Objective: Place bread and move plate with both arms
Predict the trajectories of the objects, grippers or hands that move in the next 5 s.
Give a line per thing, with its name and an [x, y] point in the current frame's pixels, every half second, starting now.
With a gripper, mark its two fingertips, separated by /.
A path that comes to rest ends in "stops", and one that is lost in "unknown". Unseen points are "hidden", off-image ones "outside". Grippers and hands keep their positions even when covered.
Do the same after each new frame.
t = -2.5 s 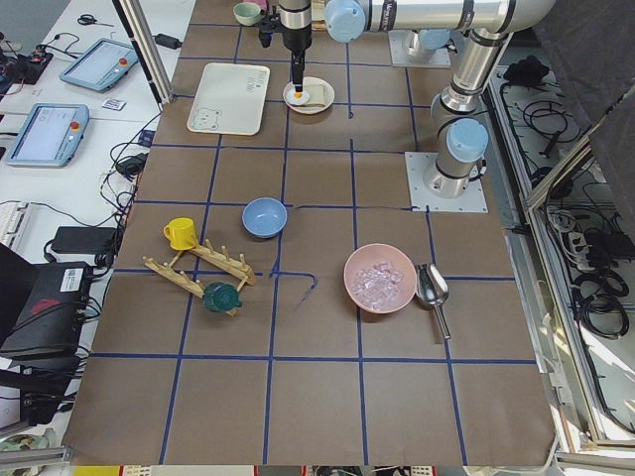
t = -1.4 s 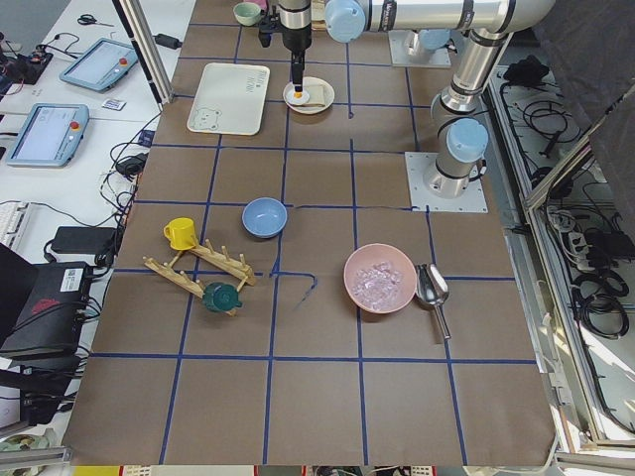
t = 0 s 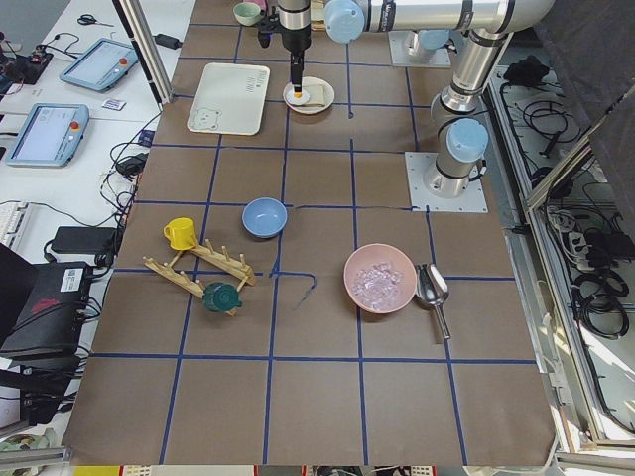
robot's left gripper: [298, 93]/[300, 72] [298, 94]/[299, 73] [297, 97]/[298, 76] [293, 103]/[295, 83] [291, 111]/[294, 91] [296, 109]/[298, 89] [299, 106]/[301, 86] stops
robot's right gripper: outside outside outside [311, 6]/outside [317, 18]/[318, 10] [317, 21]/[318, 14] [318, 22]/[318, 16] [319, 22]/[319, 19] [319, 17]/[319, 16] [318, 10]/[318, 9] outside

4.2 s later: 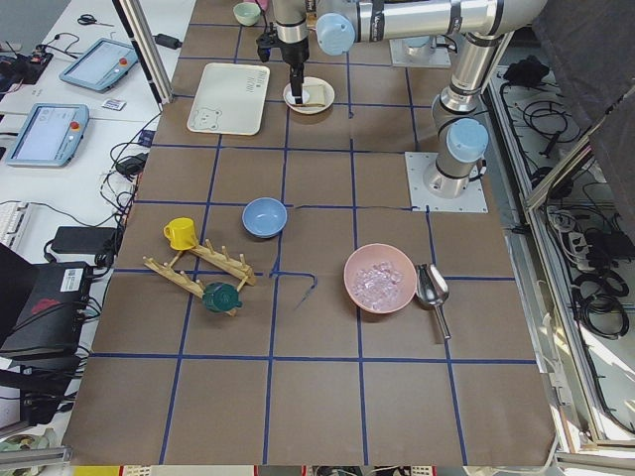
plain bread slice: [319, 12] [318, 15] [317, 20] [315, 48] [312, 77] [311, 87] stops
robot's left gripper: [300, 105]/[301, 86] [300, 105]/[301, 86] [300, 106]/[301, 86] [300, 107]/[302, 87] [300, 108]/[302, 90] [300, 109]/[302, 90] [300, 109]/[301, 91] [300, 108]/[301, 89] [298, 113]/[298, 95] [296, 111]/[294, 92] [304, 115]/[304, 100]
robot's right gripper: [319, 14]/[319, 13] [318, 5]/[318, 4] [311, 7]/[311, 6] [312, 47]/[312, 46] [310, 78]/[310, 77] [309, 87]/[309, 86] [310, 88]/[310, 87] [307, 90]/[308, 80] [291, 64]/[292, 48] [298, 19]/[296, 5] outside

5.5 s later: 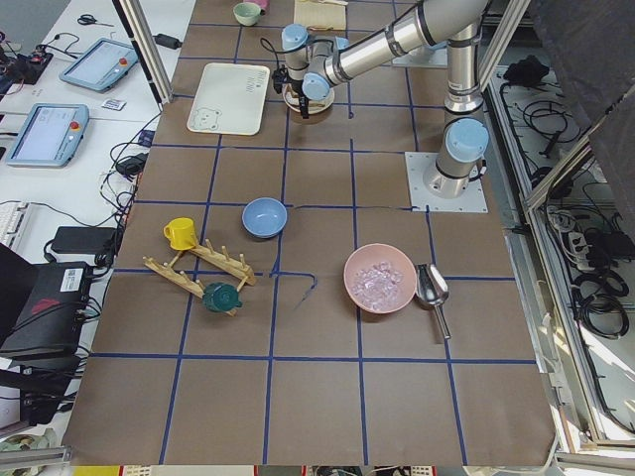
round cream plate: [309, 95] [308, 94] [308, 94] [300, 90] [285, 82] [269, 75] [249, 76] [237, 83] [234, 90] stops
bread slice with fried egg: [309, 95] hidden hidden hidden hidden [262, 73] [247, 77] [235, 84] [233, 91] stops
robot's left gripper: [308, 119]/[308, 106] [310, 122]/[309, 110] [311, 114]/[311, 113] [308, 108]/[308, 107] [298, 93]/[298, 92] [276, 91]/[276, 90] [246, 95]/[246, 94] [234, 104]/[234, 103] [230, 108]/[231, 103] [230, 108]/[231, 87] [249, 88]/[251, 68]

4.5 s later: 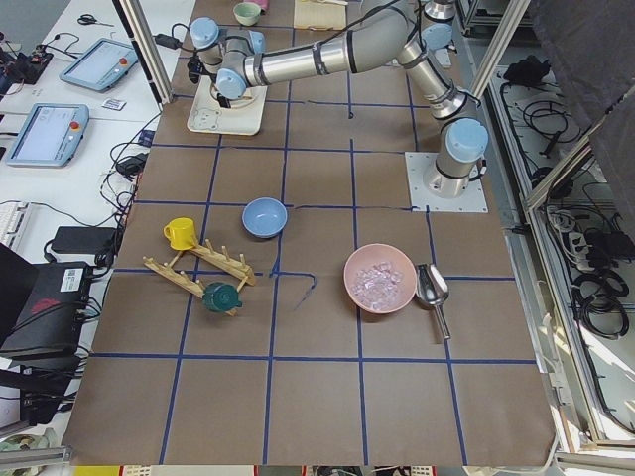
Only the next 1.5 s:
robot's left gripper: [230, 108]/[231, 87] [249, 88]/[251, 68] [275, 77]/[275, 56] [298, 76]/[297, 55]

